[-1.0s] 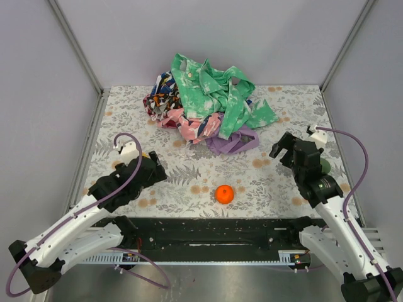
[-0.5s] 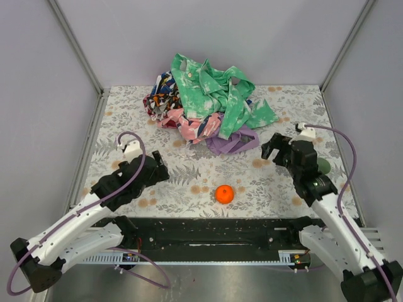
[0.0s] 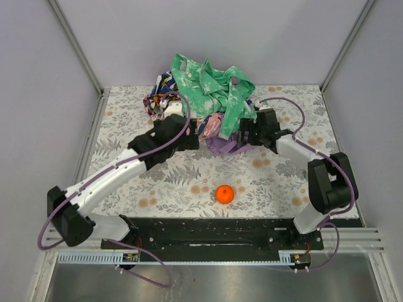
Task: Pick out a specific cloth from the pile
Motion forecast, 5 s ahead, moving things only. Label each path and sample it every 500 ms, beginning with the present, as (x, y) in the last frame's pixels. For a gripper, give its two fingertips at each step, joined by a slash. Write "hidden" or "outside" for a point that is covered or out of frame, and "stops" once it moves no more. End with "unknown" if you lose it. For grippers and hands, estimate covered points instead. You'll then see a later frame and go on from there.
purple cloth: (230, 135) (229, 138) (230, 142) (230, 145) (255, 132) (290, 98) (331, 79) (293, 89) (280, 94) (281, 116) (282, 121)
green tie-dye cloth: (217, 94) (217, 94) (218, 95) (219, 95) (217, 94) (214, 99) (211, 117) (211, 121) (205, 116) stops
pink patterned cloth: (192, 125) (192, 125) (189, 122) (186, 119) (187, 117) (171, 119) (160, 120) (157, 122) stops
left gripper: (196, 147)/(195, 121) (227, 121)/(203, 98) (229, 118)/(207, 98) (232, 116)/(212, 97) (221, 107)/(201, 96) (204, 103)/(188, 96) (194, 102)/(180, 97) (190, 100)/(179, 93) (241, 153)/(249, 132) (244, 172)/(253, 150) (215, 169)/(217, 143)
right gripper: (240, 130)/(241, 144) (242, 136)/(243, 140) (243, 139)/(245, 144) (245, 143)/(247, 147) (282, 101)/(284, 105) (319, 37)/(321, 40) outside (309, 6)/(313, 8) (300, 27)/(304, 29) (283, 83)/(286, 86) (277, 110)/(284, 116)

